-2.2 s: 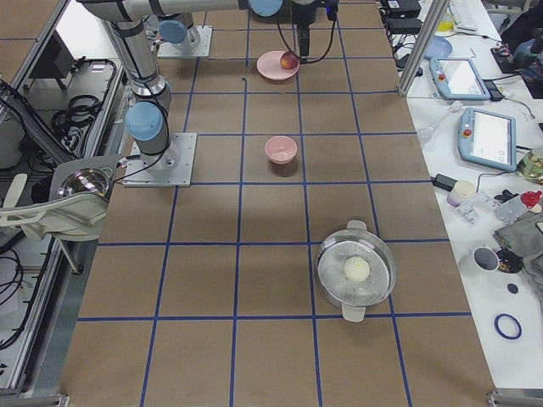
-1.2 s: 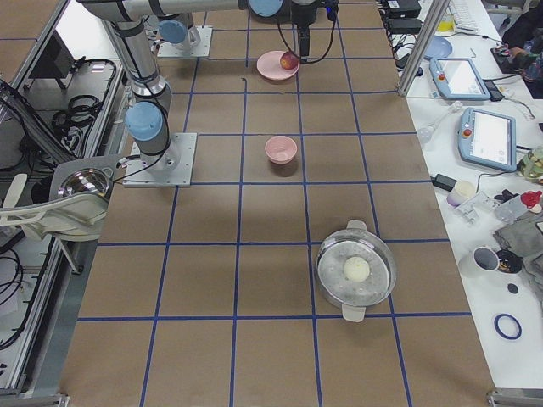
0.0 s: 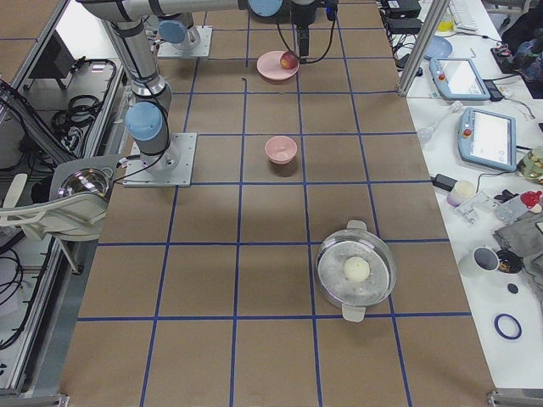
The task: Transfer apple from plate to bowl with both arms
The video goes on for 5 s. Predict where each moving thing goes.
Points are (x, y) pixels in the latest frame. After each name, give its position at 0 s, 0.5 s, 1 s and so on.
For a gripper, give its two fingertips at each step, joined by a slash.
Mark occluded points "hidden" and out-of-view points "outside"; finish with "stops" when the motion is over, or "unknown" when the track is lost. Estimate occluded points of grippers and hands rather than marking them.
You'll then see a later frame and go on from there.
small pink bowl: (281, 149) (281, 149) (281, 149) (281, 149) (281, 149) (281, 149) (283, 150) (285, 150) (286, 145) (285, 134) (283, 120)
left gripper: outside outside outside outside outside (287, 48)/(296, 43) (286, 55)/(295, 50) (284, 62)/(294, 56) (285, 62)/(294, 56) (286, 59)/(294, 53) (286, 54)/(294, 48)
right gripper: (304, 64)/(304, 56) (304, 64)/(304, 56) (303, 65)/(304, 58) (298, 95)/(300, 87) (293, 124)/(297, 117) (288, 153)/(294, 146) (288, 158)/(292, 152) (287, 163)/(290, 159) (289, 158)/(291, 155) (289, 146)/(291, 142) (289, 131)/(291, 127)

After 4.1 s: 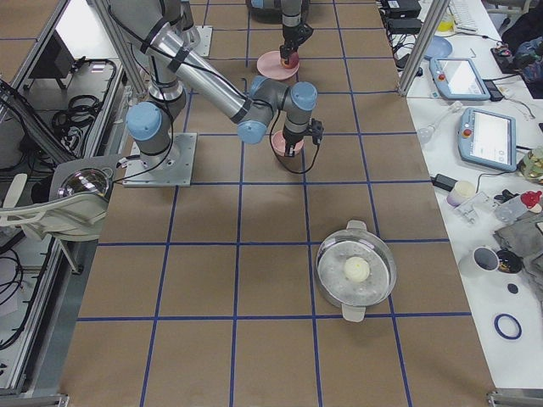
red apple: (289, 59) hidden hidden hidden (286, 70) (284, 77) (281, 87) (279, 95) (279, 97) stops
small pink bowl: (287, 143) (284, 130) (282, 116) (279, 102) stops
left gripper: (286, 62)/(294, 56) (286, 57)/(294, 51) (286, 52)/(294, 46) (287, 48)/(294, 42) (285, 70)/(289, 63) (284, 81)/(285, 74) (283, 90)/(282, 83) (283, 98)/(278, 91) outside outside outside
right gripper: (289, 156)/(291, 153) (289, 141)/(291, 138) (289, 126)/(290, 123) (289, 112)/(290, 107) (297, 85)/(297, 77) (297, 74)/(297, 65) (296, 64)/(296, 56) (295, 56)/(295, 49) (296, 59)/(296, 51) (298, 62)/(298, 54) (296, 57)/(296, 49)

